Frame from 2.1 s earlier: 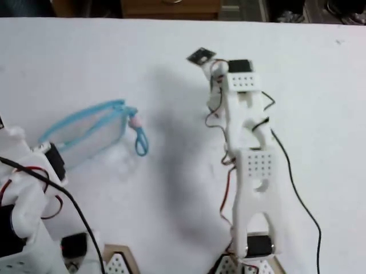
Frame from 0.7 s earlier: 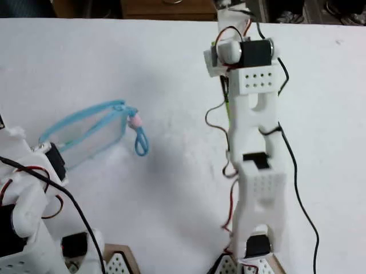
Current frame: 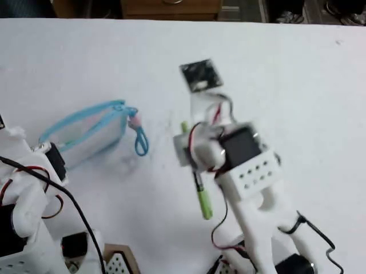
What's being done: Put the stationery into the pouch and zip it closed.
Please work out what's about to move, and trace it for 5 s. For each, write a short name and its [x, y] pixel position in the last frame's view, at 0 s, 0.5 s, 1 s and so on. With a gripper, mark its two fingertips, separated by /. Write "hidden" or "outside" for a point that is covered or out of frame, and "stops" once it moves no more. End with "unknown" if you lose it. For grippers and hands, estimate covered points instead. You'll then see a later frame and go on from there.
green and black pen: [196, 170] [134, 112] [118, 60] [98, 90] [75, 126] [78, 126] [80, 126] [85, 120] [91, 130] [88, 139] [88, 141]
right gripper: [187, 145]/[194, 142] [124, 91]/[134, 88] [117, 43]/[134, 38] [94, 74]/[107, 69] [67, 123]/[80, 114] [70, 119]/[81, 110] [73, 114]/[81, 107] [78, 105]/[86, 97] [86, 117]/[104, 98] [103, 118]/[138, 86] [136, 115]/[174, 89]

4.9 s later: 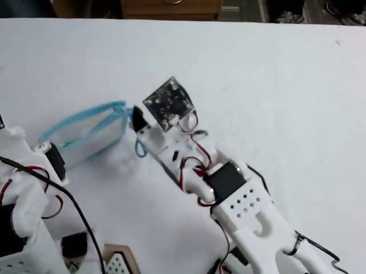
right gripper: [135, 106]/[173, 80] [142, 150]/[176, 127] [134, 147]/[159, 127] [142, 144]/[152, 136] [144, 137]/[150, 132] [143, 130]/[150, 125] [143, 122]/[150, 118] [148, 124]/[155, 120] [149, 125]/[158, 119] [144, 121]/[154, 115] [153, 98]/[160, 93]

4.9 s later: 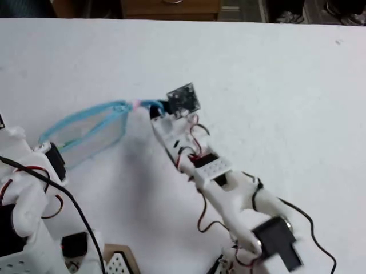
green and black pen: [88, 141] [88, 141] [106, 140] [124, 146] [110, 141] [97, 128] [99, 118] [95, 107] [115, 122] hidden [90, 90]
blue-trimmed mesh zipper pouch: [86, 134] [86, 134] [111, 132] [133, 136] [117, 132] [100, 119] [96, 107] [91, 100] [123, 118] [130, 116] [102, 110]
left gripper: [39, 144]/[45, 143] [39, 144]/[45, 143] [37, 139]/[55, 132] [33, 137]/[72, 120] [13, 139]/[44, 117] [13, 145]/[45, 126] [35, 154]/[87, 139] [46, 132]/[71, 124] [19, 127]/[61, 114] [16, 132]/[63, 120] [16, 141]/[66, 130]
right gripper: [152, 105]/[158, 100] [160, 70]/[165, 65] [162, 41]/[167, 35] [127, 44]/[132, 37] [85, 35]/[91, 27] [73, 14]/[80, 9] [74, 0]/[81, 0] [82, 0]/[89, 0] [100, 0]/[107, 0] [99, 0]/[105, 0] [102, 14]/[108, 10]

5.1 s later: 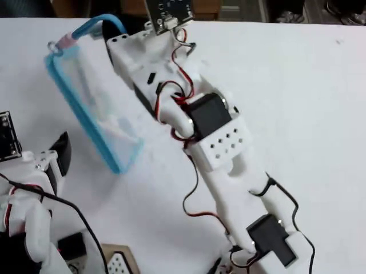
green and black pen: [90, 90] [105, 91] [108, 108] [112, 123] [122, 131] [129, 136] [130, 132] [121, 128] [109, 129] [97, 131] [102, 131]
blue-trimmed mesh zipper pouch: [94, 108] [106, 108] [108, 125] [108, 143] [115, 148] [123, 148] [124, 148] [115, 145] [105, 144] [96, 143] [97, 144]
left gripper: [16, 143]/[66, 132] [31, 126]/[83, 113] [48, 105]/[90, 95] [71, 111]/[97, 108] [72, 129]/[107, 131] [60, 145]/[111, 149] [50, 159]/[105, 166] [49, 164]/[98, 171] [59, 163]/[90, 168] [69, 162]/[82, 164] [72, 164]/[81, 165]
right gripper: [103, 18]/[109, 13] [115, 23]/[122, 18] [127, 37]/[134, 31] [142, 36]/[149, 30] [142, 31]/[150, 25] [132, 29]/[139, 23] [123, 20]/[131, 13] [120, 11]/[127, 5] [122, 6]/[130, 3] [125, 1]/[133, 0] [140, 0]/[147, 0]

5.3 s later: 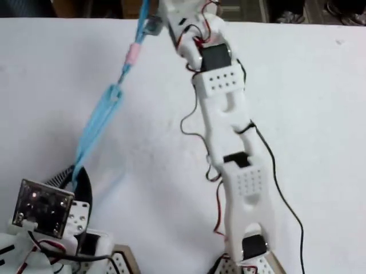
green and black pen: [107, 131] [114, 132] [117, 130] [116, 123] [106, 120] [92, 123] [78, 126] [69, 128] stops
blue-trimmed mesh zipper pouch: [100, 146] [104, 146] [101, 148] [103, 145] [106, 143] [91, 145] [76, 148] [67, 150] stops
left gripper: [73, 166]/[82, 166] [74, 165]/[81, 165] [68, 157]/[76, 157] [67, 128]/[75, 127] [66, 112]/[73, 109] [47, 130]/[54, 127] [28, 148]/[34, 145] [27, 157]/[32, 154] [49, 157]/[55, 156] [63, 167]/[68, 167] [67, 176]/[72, 176]
right gripper: [150, 0]/[158, 0] [168, 0]/[176, 0] [165, 15]/[186, 9] [156, 31]/[204, 15] [168, 26]/[220, 10] [177, 39]/[211, 28] [186, 53]/[203, 46] [214, 96]/[221, 94] [250, 156]/[256, 155] [252, 170]/[258, 168] [249, 181]/[255, 179]

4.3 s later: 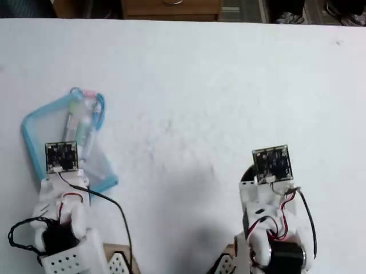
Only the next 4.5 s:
left gripper: [62, 164]/[67, 163] [66, 173]/[71, 172] [69, 181]/[75, 181] [71, 185]/[76, 185] stops
right gripper: [253, 166]/[259, 164] [250, 176]/[256, 175] [247, 187]/[253, 186] [246, 191]/[252, 190] stops

